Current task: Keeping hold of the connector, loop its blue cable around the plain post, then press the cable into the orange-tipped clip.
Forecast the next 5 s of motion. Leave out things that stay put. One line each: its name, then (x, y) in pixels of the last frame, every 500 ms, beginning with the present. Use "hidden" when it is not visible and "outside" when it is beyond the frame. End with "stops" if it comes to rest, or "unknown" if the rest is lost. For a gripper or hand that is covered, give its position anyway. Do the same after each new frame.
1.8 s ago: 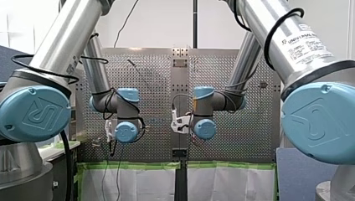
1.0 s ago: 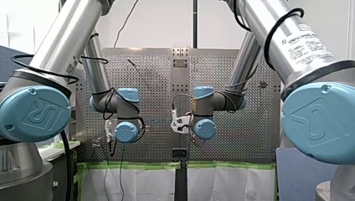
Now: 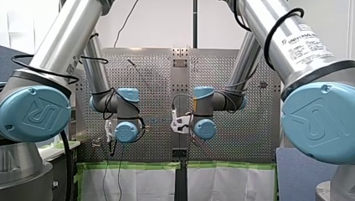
blue cable with connector: (125, 145) (126, 145) (125, 145) (126, 145) (125, 145) (123, 148) (122, 149) (123, 150) (124, 148) (128, 135) (129, 124)
robot's left gripper: (139, 123) (139, 123) (139, 123) (139, 123) (139, 123) (137, 129) (136, 131) (136, 131) (139, 126) (140, 108) (139, 88)
robot's right gripper: (190, 118) (190, 118) (190, 118) (190, 118) (190, 118) (190, 118) (192, 120) (197, 134) (195, 131) (187, 104) (186, 80)

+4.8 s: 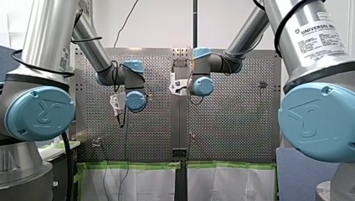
blue cable with connector: (130, 127) (127, 118) (125, 109) (122, 103) (120, 99) (117, 102) (113, 104) (113, 109) (119, 112) (126, 115) (130, 118)
robot's left gripper: (140, 96) (136, 79) (130, 59) (125, 39) (125, 38) (120, 49) (113, 51) (119, 63) (121, 69) (121, 74) (122, 85)
robot's right gripper: (186, 88) (185, 75) (184, 70) (182, 59) (178, 58) (177, 57) (176, 60) (176, 67) (174, 79) (172, 100) (172, 110)

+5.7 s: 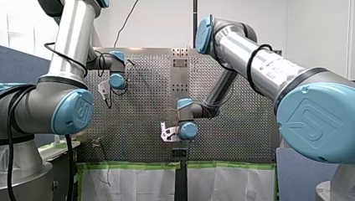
blue cable with connector: (130, 117) (134, 117) (137, 117) (138, 115) (140, 114) stops
robot's right gripper: (176, 134) (183, 152) (198, 181) (205, 194) (208, 178) (214, 168) (217, 155) (223, 133) (216, 125) (216, 132) (217, 142)

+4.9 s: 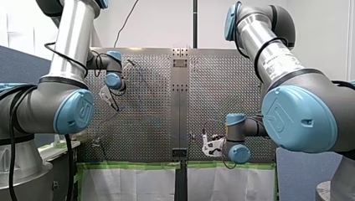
robot's left gripper: (122, 87) (117, 90) (112, 84) (112, 85) (115, 86) (114, 82) (114, 79) (117, 73) (116, 55) (114, 45) (122, 49)

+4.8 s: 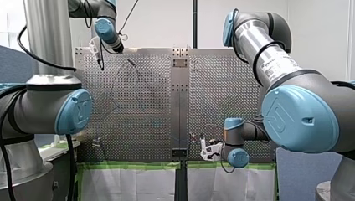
robot's left gripper: (119, 48) (125, 43) (124, 53) (123, 56) (123, 56) (132, 52) (146, 53) (146, 61) (144, 68) (141, 75) (141, 84)

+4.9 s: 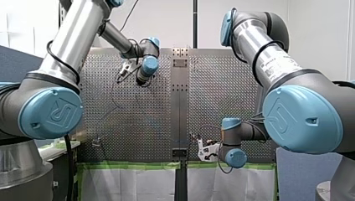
robot's left gripper: (141, 81) (139, 89) (138, 96) (140, 106) (147, 121) (155, 132) (166, 140) (173, 148) (181, 146) (186, 147) (186, 146)

